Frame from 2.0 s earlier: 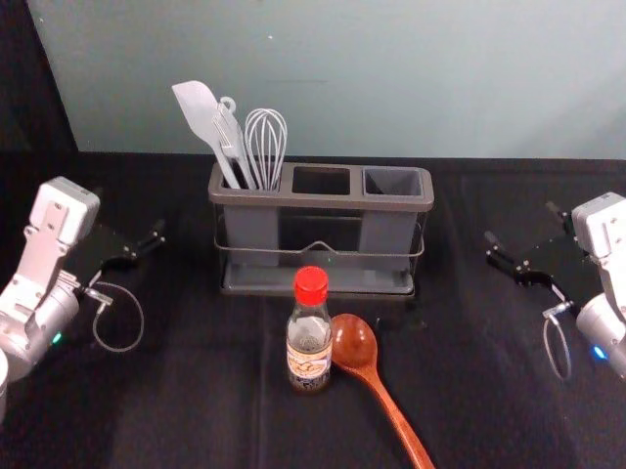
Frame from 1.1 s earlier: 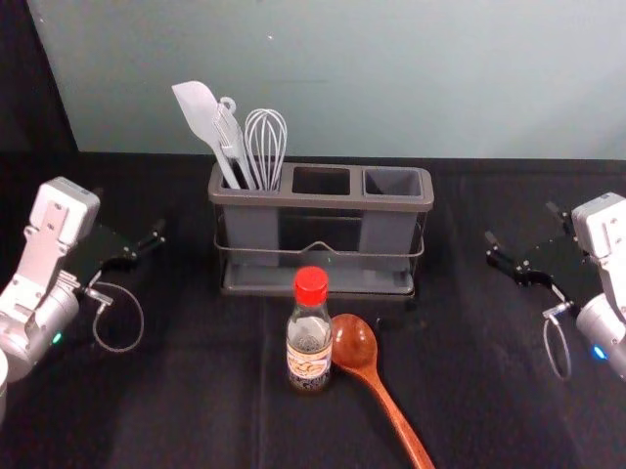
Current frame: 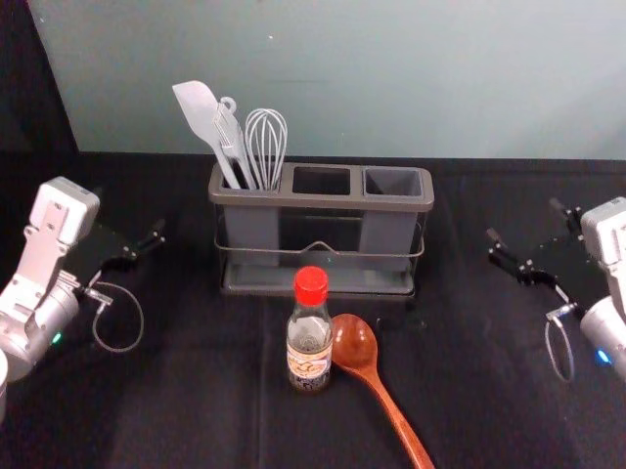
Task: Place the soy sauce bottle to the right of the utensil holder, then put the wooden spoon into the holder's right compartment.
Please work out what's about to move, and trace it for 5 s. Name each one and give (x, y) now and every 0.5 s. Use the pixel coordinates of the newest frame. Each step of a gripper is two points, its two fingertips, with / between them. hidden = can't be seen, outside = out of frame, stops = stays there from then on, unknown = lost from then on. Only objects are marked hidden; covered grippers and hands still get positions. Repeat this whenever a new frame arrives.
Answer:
soy sauce bottle with red cap: (309, 332) (309, 332) (309, 332) (309, 332) (309, 332) (309, 332) (309, 332) (309, 332) (311, 328) (313, 320) (315, 313)
robot's right gripper: (492, 236)/(551, 206) (512, 228)/(574, 196) (499, 259)/(546, 223) (420, 320)/(453, 264) (363, 343)/(390, 280) (323, 343)/(348, 278) (296, 323)/(323, 262) (284, 317)/(311, 258) (286, 308)/(307, 264) (293, 297)/(304, 274) (295, 287)/(306, 263)

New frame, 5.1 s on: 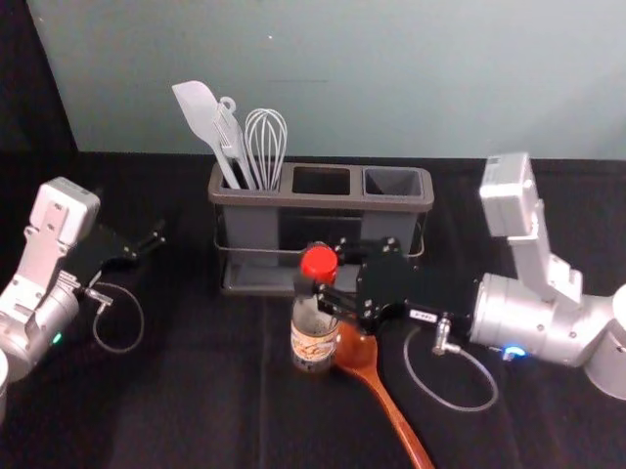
soy sauce bottle with red cap: (316, 312) (378, 293) (440, 275) (488, 258) (479, 247) (470, 237) (466, 234) (464, 233) stops
robot's right gripper: (298, 282)/(309, 257) (381, 256)/(393, 230) (461, 237)/(476, 215) (485, 221)/(501, 203) (479, 201)/(497, 186) (464, 197)/(482, 183) (456, 195)/(473, 182) (454, 196)/(471, 183) (447, 200)/(476, 179) (441, 207)/(485, 174) (444, 204)/(489, 171)

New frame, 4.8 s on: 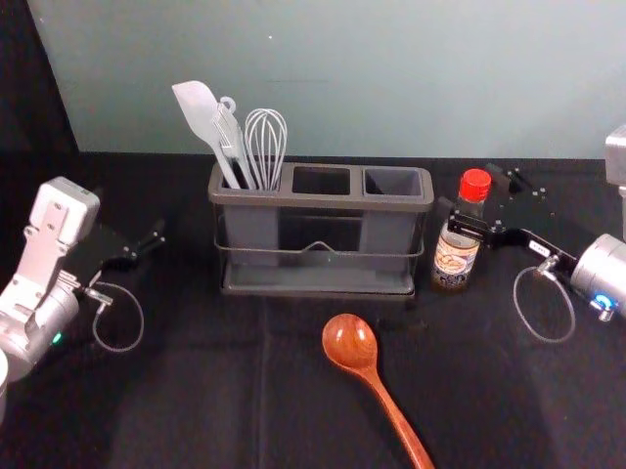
robot's right gripper: (441, 207)/(485, 174) (458, 191)/(505, 157) (443, 212)/(489, 169) (358, 318)/(397, 268) (330, 351)/(373, 306) (326, 350)/(373, 312) (324, 352)/(371, 317) (322, 354)/(369, 320) (320, 357)/(367, 322) (320, 359)/(366, 324) (323, 356)/(363, 326)

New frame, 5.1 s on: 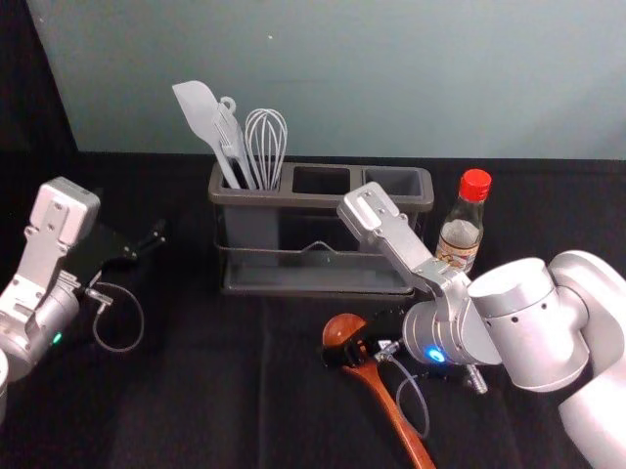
wooden spoon: (375, 385) (373, 377) (373, 304) (383, 217) (385, 135) (375, 83) (368, 69) (367, 85) (370, 107) (373, 129) (376, 153)
robot's right gripper: (323, 356)/(362, 326) (321, 344)/(360, 313) (323, 266)/(361, 230) (340, 192)/(372, 144) (346, 98)/(381, 49) (330, 41)/outside (323, 41)/outside (321, 53)/(357, 8) (329, 76)/(364, 30) (343, 103)/(377, 58) (349, 128)/(382, 82)

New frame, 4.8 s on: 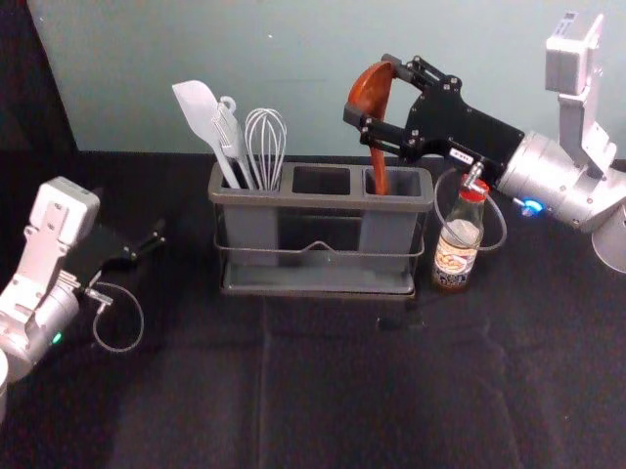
wooden spoon: (376, 143) (377, 169) (379, 180) (382, 192) (388, 203) (401, 204) stops
robot's right gripper: (347, 115)/(381, 70) (354, 142)/(387, 97) (362, 156)/(395, 112) (362, 161)/(395, 117) (360, 165)/(399, 113) (362, 157)/(403, 103) (391, 128)/(444, 81) (465, 145)/(531, 113) (519, 178)/(592, 155) (512, 247)/(581, 231) (487, 266)/(551, 248)

